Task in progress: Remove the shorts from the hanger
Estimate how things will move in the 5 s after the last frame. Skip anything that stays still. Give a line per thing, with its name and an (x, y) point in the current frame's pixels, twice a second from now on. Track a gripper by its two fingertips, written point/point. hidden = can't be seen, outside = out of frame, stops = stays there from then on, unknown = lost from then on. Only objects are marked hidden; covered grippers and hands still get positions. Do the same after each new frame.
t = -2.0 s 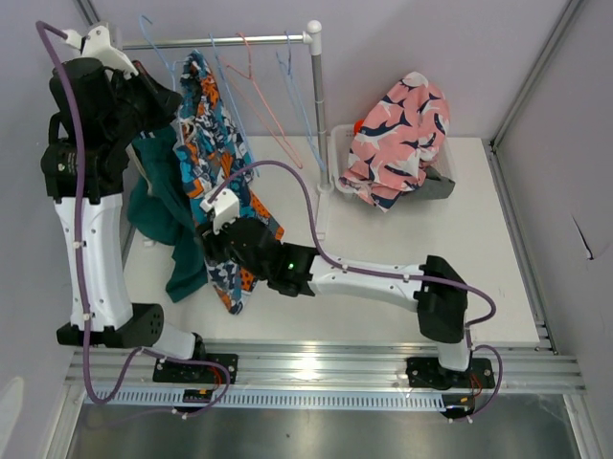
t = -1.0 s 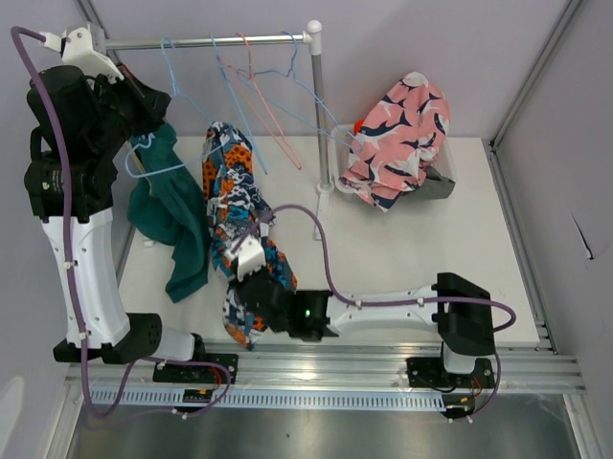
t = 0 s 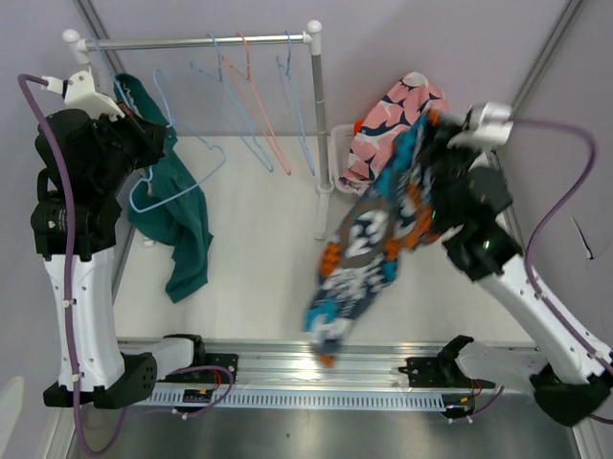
blue and orange patterned shorts: (375, 228) (487, 86) (415, 112) (407, 132) (404, 139) stops
light blue wire hanger: (176, 161) (185, 159) (190, 161) (187, 145) (181, 114) (180, 93) (203, 91) (199, 110) (210, 107) (209, 110) (216, 107)
robot's left gripper: (163, 127)/(163, 127) (175, 129)/(175, 129) (180, 134)/(180, 134) (177, 119)/(177, 119) (175, 91)/(175, 91) (167, 57)/(167, 57) (196, 71)/(196, 71) (170, 93)/(195, 83) (120, 93)/(159, 76) (110, 120)/(144, 103) (125, 127)/(152, 114)
robot's right gripper: (431, 118)/(431, 118) outside (402, 60)/(402, 60) (383, 156)/(412, 167) (417, 162)/(450, 174) (390, 186)/(423, 194) (392, 191)/(425, 199) (397, 198)/(430, 206) (402, 207)/(434, 215) (400, 214)/(433, 222) (401, 214)/(434, 221)

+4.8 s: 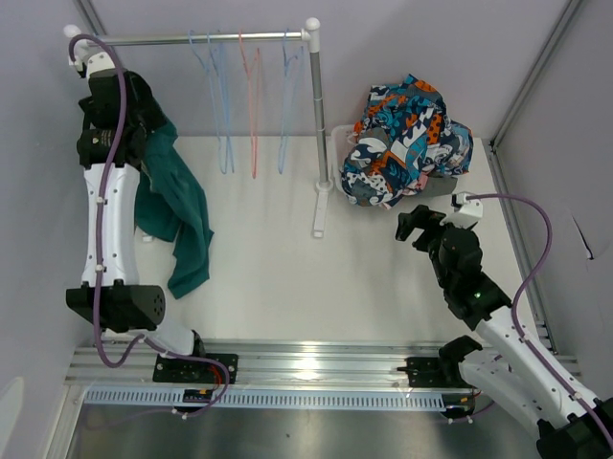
dark teal shorts: (170, 194) (172, 192) (175, 189) (183, 184) (189, 193) (190, 209) (208, 226) (228, 267) (378, 166) (435, 107) (413, 102)
light blue wire hanger: (127, 111) (129, 108) (130, 95) (135, 85) (141, 88) (137, 105) (146, 137) (127, 148) (146, 157) (164, 161) (171, 152)
robot's left gripper: (120, 129)/(149, 115) (145, 119)/(145, 119) (146, 99)/(146, 99) (149, 95)/(149, 95) (156, 107)/(156, 107) (144, 109)/(144, 109) (157, 137)/(157, 137) (130, 156)/(130, 156) (154, 160)/(154, 160) (174, 167)/(174, 167) (170, 155)/(170, 155)
robot's right gripper: (402, 214)/(435, 221) (401, 214)/(433, 221) (384, 212)/(416, 215) (227, 227)/(258, 200) (155, 233)/(188, 205) (200, 265)/(200, 265) (214, 261)/(214, 261) (232, 235)/(232, 235) (393, 92)/(393, 92) outside (361, 111)/(363, 111)

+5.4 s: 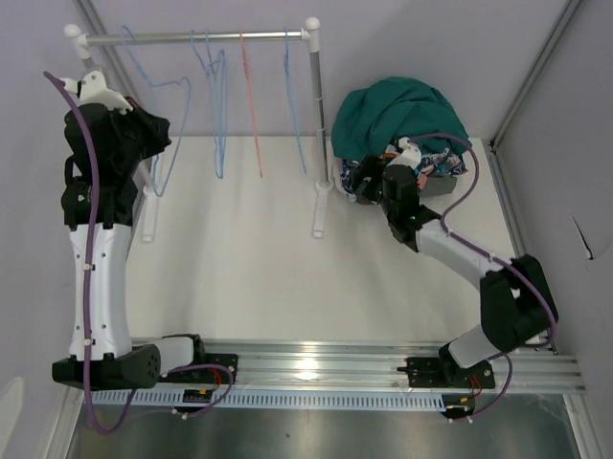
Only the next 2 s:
light blue wire hanger: (165, 117) (171, 90) (195, 102) (192, 107) (200, 107)
robot's left gripper: (165, 121)/(165, 121) (170, 85)/(170, 85) (204, 117)/(204, 117) (180, 155)/(213, 144) (162, 215)/(199, 211)
robot's right gripper: (352, 172)/(379, 180) (347, 205)/(375, 210) (354, 218)/(383, 223) (369, 218)/(399, 221) (397, 202)/(429, 197)

